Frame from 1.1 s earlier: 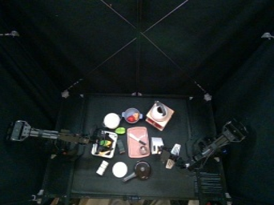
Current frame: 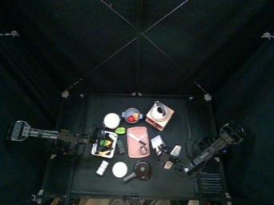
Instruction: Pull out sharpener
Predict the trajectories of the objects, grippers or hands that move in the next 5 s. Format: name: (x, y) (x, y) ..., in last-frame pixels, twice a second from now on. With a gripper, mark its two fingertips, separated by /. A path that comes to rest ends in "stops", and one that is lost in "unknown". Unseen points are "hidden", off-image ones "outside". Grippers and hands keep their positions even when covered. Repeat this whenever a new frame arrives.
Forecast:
black-handled sharpening rod: (162, 148) (164, 147) (165, 146) (167, 146) (168, 146) (168, 145) (166, 142) (166, 141) (169, 142) stops
right gripper: (159, 148)/(162, 145) (162, 146)/(164, 144) (164, 145)/(166, 143) (166, 146)/(168, 144) (167, 146)/(169, 144) (167, 145)/(169, 143) (164, 142)/(167, 140) (165, 141)/(168, 139) (168, 141)/(170, 139) stops

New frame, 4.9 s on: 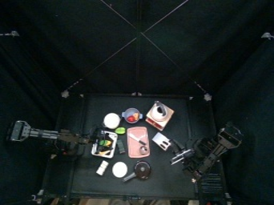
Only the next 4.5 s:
pale knife block: (162, 141) (164, 144) (164, 145) (163, 145) (162, 145) (162, 148) (162, 152) stops
right gripper: (170, 142)/(172, 140) (172, 142)/(175, 140) (172, 142)/(175, 140) (171, 140)/(174, 138) (170, 139)/(172, 137) (170, 141)/(170, 138) (170, 142)/(168, 140) (170, 141)/(168, 139) (172, 135)/(170, 133) (173, 133)/(172, 131)

